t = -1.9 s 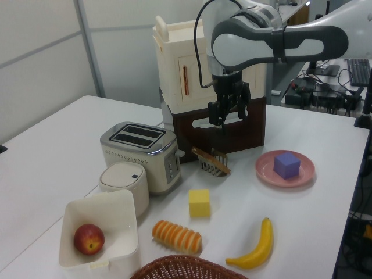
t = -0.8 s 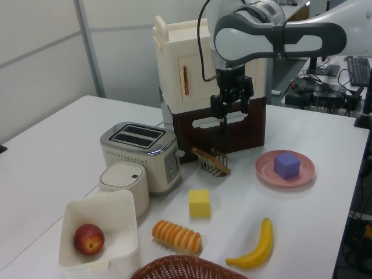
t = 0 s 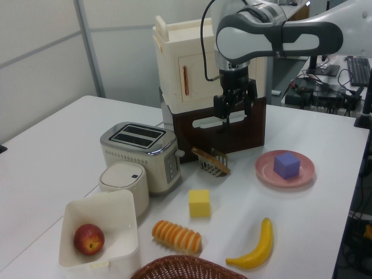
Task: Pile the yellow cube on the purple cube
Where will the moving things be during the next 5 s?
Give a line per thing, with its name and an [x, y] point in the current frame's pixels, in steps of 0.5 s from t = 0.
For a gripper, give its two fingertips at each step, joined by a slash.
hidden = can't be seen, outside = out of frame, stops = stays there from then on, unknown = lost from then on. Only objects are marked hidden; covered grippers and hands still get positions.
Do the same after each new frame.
yellow cube: [199, 203] [199, 203] [199, 203] [199, 203] [199, 203] [199, 203] [199, 203] [199, 203] [199, 203] [212, 180] [242, 137]
gripper: [248, 116]/[228, 128] [241, 126]/[221, 138] [224, 146]/[212, 162] [217, 164]/[213, 182] [210, 176]/[206, 195] [208, 181]/[205, 202] [208, 187]/[205, 208] [201, 185]/[196, 207] [197, 198]/[193, 212] [203, 173]/[197, 186] [247, 125]/[237, 134]

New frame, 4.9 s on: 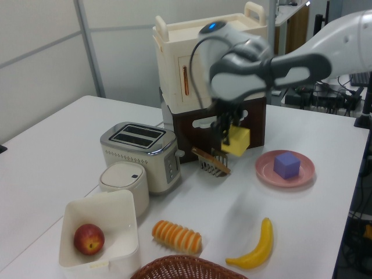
yellow cube: [235, 141] [260, 129] [278, 130] [286, 138] [287, 143] [289, 146] [289, 149] stops
gripper: [236, 134]/[227, 144] [263, 122]/[251, 130] [289, 122]/[277, 129] [288, 134]/[277, 141] [290, 137]/[278, 144] [293, 141]/[282, 148] [293, 143]/[281, 151] [292, 143]/[281, 150] [292, 145]/[280, 152] [295, 141]/[276, 153] [291, 123]/[273, 136]

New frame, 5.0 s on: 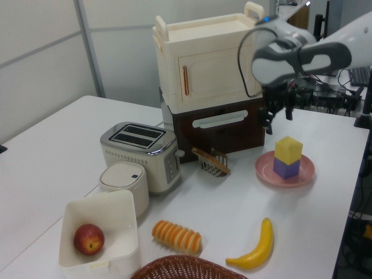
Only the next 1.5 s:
gripper: [290, 122]/[272, 135] [249, 117]/[229, 131] [246, 120]/[225, 132] [245, 119]/[225, 130]

